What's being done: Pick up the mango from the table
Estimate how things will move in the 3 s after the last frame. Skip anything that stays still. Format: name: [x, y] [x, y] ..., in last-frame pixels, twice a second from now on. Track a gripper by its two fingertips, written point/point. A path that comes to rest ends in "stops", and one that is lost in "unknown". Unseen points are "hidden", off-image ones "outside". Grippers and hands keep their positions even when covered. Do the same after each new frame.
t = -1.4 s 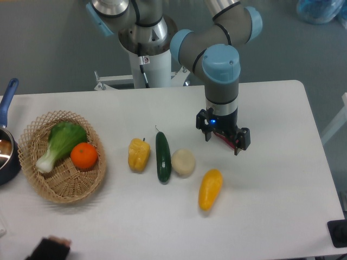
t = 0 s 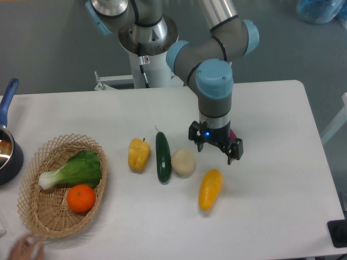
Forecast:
yellow mango: [210, 190] [210, 190] [210, 190] [210, 190] [212, 191] [216, 184] [220, 170]
gripper: [228, 162]/[200, 150] [230, 182]/[201, 174] [226, 192]/[198, 183] [226, 195]/[199, 185] [217, 196]/[207, 192] [213, 192]/[208, 190] [228, 170]/[221, 168]

